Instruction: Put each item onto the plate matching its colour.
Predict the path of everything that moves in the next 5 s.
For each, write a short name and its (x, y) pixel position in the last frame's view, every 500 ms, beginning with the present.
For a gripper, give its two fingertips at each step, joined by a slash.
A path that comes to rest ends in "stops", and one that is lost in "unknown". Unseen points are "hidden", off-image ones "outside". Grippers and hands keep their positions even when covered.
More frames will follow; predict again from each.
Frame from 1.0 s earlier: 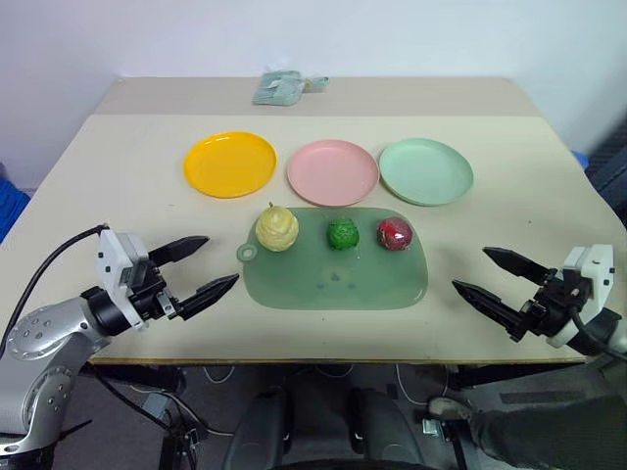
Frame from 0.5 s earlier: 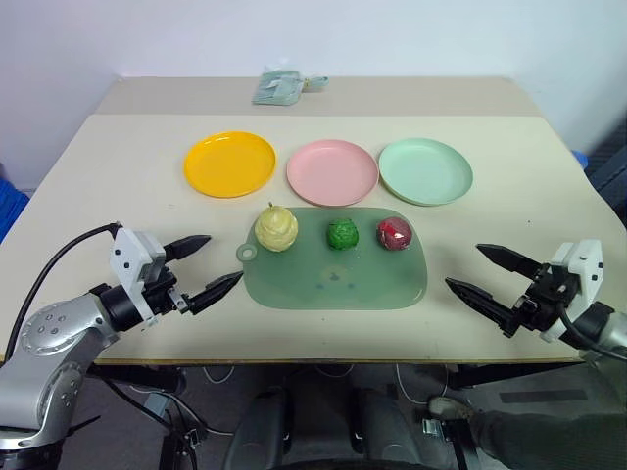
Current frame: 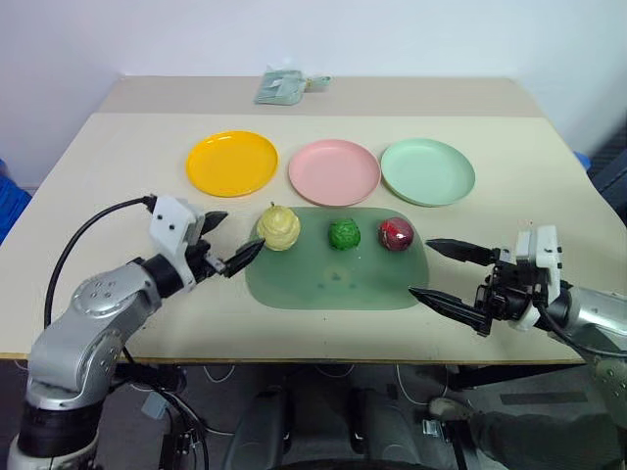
pale yellow pear: (277, 228) (280, 228) (275, 217) (237, 175) (225, 163) (239, 164) stops
round green fruit: (344, 234) (344, 234) (344, 234) (344, 234) (342, 233) (339, 232) (339, 232) (339, 232) (334, 224) (389, 117) (401, 140)
left gripper: (228, 213)/(265, 239) (260, 212)/(293, 230) (269, 203)/(295, 216) (234, 168)/(256, 173) (218, 155)/(247, 161) (226, 187)/(256, 209) (218, 242)/(237, 288) (216, 267)/(230, 319) (217, 263)/(234, 314) (217, 243)/(240, 288) (262, 219)/(285, 260)
right gripper: (425, 242)/(408, 289) (415, 244)/(401, 294) (412, 242)/(398, 293) (409, 216)/(389, 264) (398, 193)/(372, 236) (368, 196)/(348, 242) (340, 204)/(327, 250) (339, 212)/(330, 255) (333, 212)/(330, 238) (390, 111)/(372, 128) (428, 132)/(402, 156)

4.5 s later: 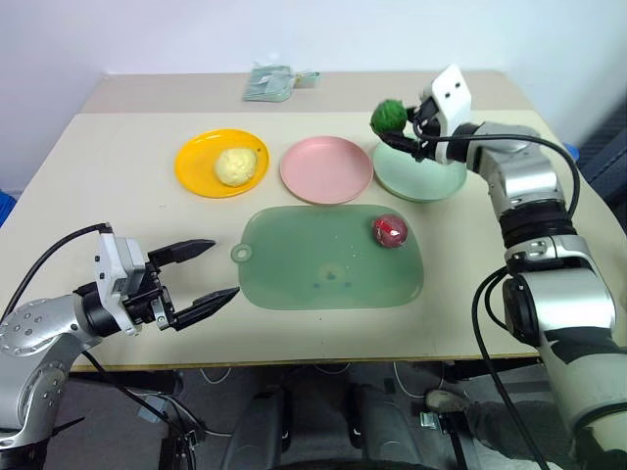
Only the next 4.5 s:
round green fruit: (389, 117) (401, 140) (414, 163) (416, 167) (413, 166) (413, 166) (410, 165) (412, 165) hidden (406, 166)
round dark red fruit: (390, 231) (393, 231) (395, 231) (396, 231) (396, 231) (394, 228) (384, 210) (333, 164) (356, 167) (346, 172)
left gripper: (217, 243)/(240, 288) (262, 219)/(285, 260) (308, 195)/(330, 232) (351, 191)/(368, 227) (299, 213)/(312, 256) (236, 244)/(250, 294) (227, 240)/(248, 288) (216, 235)/(248, 277) (203, 208)/(245, 243) (231, 218)/(264, 257)
right gripper: (390, 111)/(372, 128) (428, 132)/(402, 156) (466, 154)/(432, 184) (494, 199)/(453, 233) (447, 208)/(411, 239) (399, 209)/(373, 233) (388, 201)/(367, 215) (338, 157)/(318, 174) (362, 140)/(334, 165) (452, 220)/(423, 255)

